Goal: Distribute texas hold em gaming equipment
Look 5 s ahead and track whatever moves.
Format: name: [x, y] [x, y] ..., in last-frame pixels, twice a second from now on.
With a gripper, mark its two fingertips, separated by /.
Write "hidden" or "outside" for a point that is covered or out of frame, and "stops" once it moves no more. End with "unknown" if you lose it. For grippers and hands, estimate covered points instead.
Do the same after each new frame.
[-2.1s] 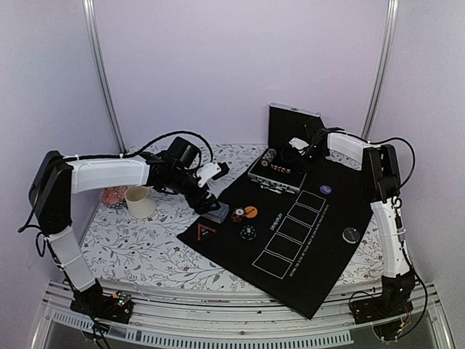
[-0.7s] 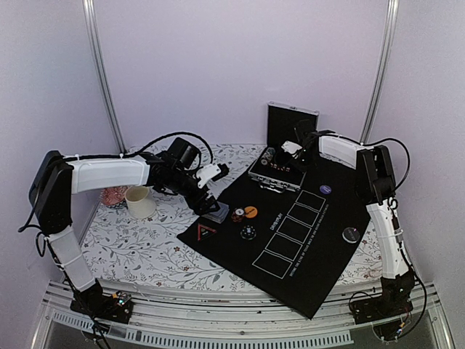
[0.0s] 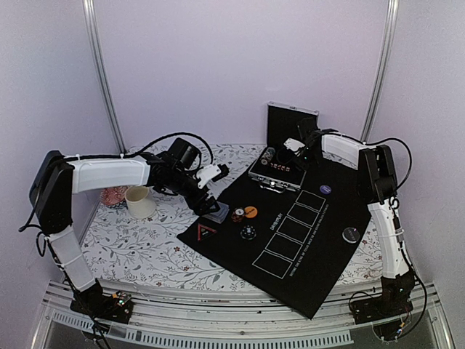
green poker chip stack: hidden hidden hidden hidden hidden hidden hidden hidden hidden [325, 169] [335, 191]
robot's right gripper: [300, 166]/[303, 162] [299, 169]/[305, 162] [299, 170]/[304, 163] [298, 169]/[303, 162] [293, 170]/[300, 159] [292, 169]/[297, 160] [295, 171]/[298, 165] [295, 169]/[298, 165] [292, 152]/[296, 149] [333, 174]/[337, 175] [333, 190]/[336, 193]

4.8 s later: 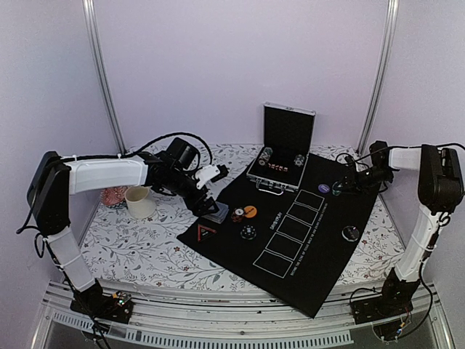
robot's right gripper: [335, 188]/[339, 190] [332, 190]/[335, 193] [330, 193]/[334, 196] [333, 192]/[336, 195] [333, 192]/[337, 195] [334, 192]/[340, 196] [339, 190]/[350, 195] [335, 186]/[355, 190] [329, 193]/[350, 191] [331, 194]/[340, 193] [329, 195]/[345, 192]

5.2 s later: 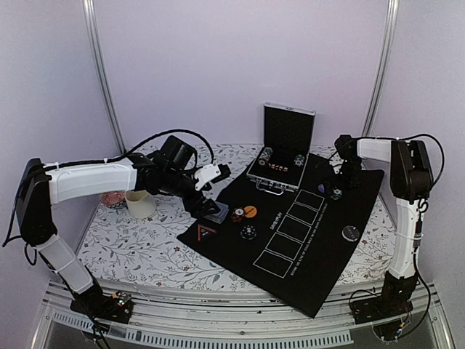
robot's left gripper: [210, 189]/[219, 211] [208, 185]/[217, 207] [187, 163]/[205, 180] [172, 190]/[192, 203] [194, 218]/[208, 237] [193, 221]/[207, 238] [195, 220]/[208, 236] [199, 196]/[208, 217] [208, 183]/[207, 206] [215, 190]/[212, 212] [217, 200]/[212, 220]
robot's right gripper: [327, 195]/[348, 191] [336, 145]/[360, 141] [336, 128]/[358, 125] [333, 138]/[353, 135] [331, 151]/[350, 149] [330, 155]/[350, 152] [329, 156]/[348, 153] [329, 157]/[348, 154] [330, 156]/[348, 153] [329, 158]/[347, 155] [328, 159]/[346, 156]

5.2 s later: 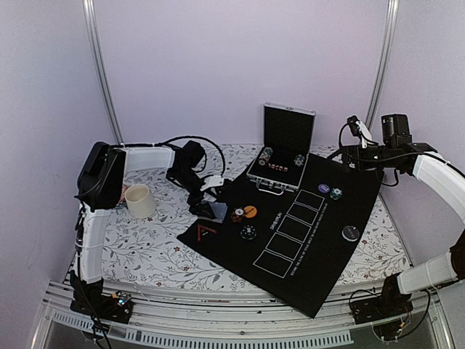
blue-backed card deck: [213, 211] [213, 211] [213, 210] [214, 210] [214, 211] [214, 204] [213, 196] [212, 188] [211, 188] [209, 190] [208, 193]
robot's left gripper: [218, 198]/[214, 218] [217, 197]/[212, 217] [214, 199]/[210, 220] [216, 204]/[211, 223] [215, 208]/[211, 220] [211, 191]/[208, 205] [213, 171]/[210, 189] [212, 175]/[209, 193] [211, 176]/[208, 194] [208, 172]/[205, 201] [205, 179]/[203, 201]
robot's right gripper: [328, 159]/[345, 157] [328, 161]/[345, 158] [328, 162]/[345, 160] [327, 162]/[345, 160] [327, 162]/[344, 160] [309, 159]/[322, 164] [236, 167]/[244, 173] [214, 176]/[221, 182] [210, 180]/[213, 183] [211, 184]/[212, 185] [211, 185]/[211, 186]

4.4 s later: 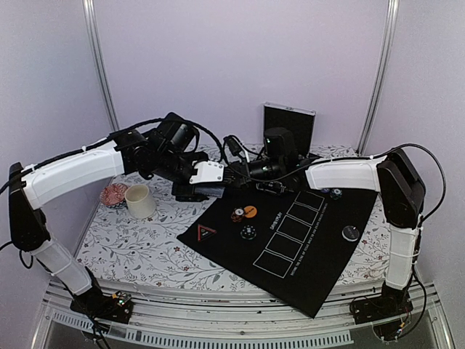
robot's left gripper: [209, 172]/[206, 199] [205, 178]/[203, 201] [205, 181]/[204, 199] [204, 181]/[203, 199] [205, 177]/[204, 195] stops
robot's right gripper: [211, 183]/[212, 184] [211, 185]/[211, 186] [211, 186]/[214, 188] [213, 187]/[219, 189] [215, 186]/[223, 187] [212, 182]/[221, 185] [219, 183]/[228, 185] [218, 182]/[227, 184] [220, 178]/[229, 180] [225, 170]/[231, 172] [228, 177]/[231, 178]

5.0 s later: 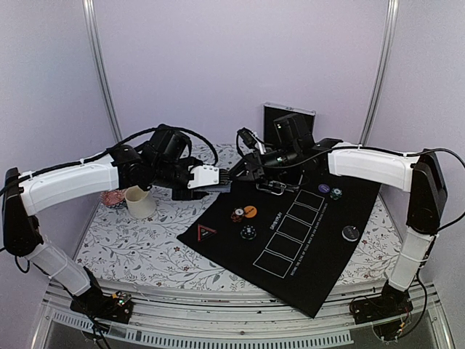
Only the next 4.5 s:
blue-backed card deck: [214, 186] [215, 188] [215, 189] [215, 189] [214, 189] [213, 190] [213, 189] [213, 189] [210, 193] [206, 199]
blue-backed playing card: [217, 185] [219, 186] [220, 186] [223, 181] [228, 173] [232, 166] [262, 160] [285, 167] [288, 185] [289, 188]
robot's left gripper: [206, 175]/[206, 193] [206, 175]/[206, 193] [206, 178]/[205, 196] [207, 178]/[207, 196] [206, 179]/[206, 196] [205, 180]/[206, 198] [206, 181]/[207, 199] [206, 178]/[208, 197] [207, 186]/[208, 205] [206, 191]/[207, 210]
robot's right gripper: [227, 176]/[231, 178] [229, 178]/[230, 178] [232, 179]/[232, 179] [233, 173]/[234, 173] [239, 165]/[239, 165] [245, 158]/[245, 158] [277, 140]/[277, 140] [299, 163]/[299, 164] [300, 179]/[301, 179] [301, 181]/[302, 181]

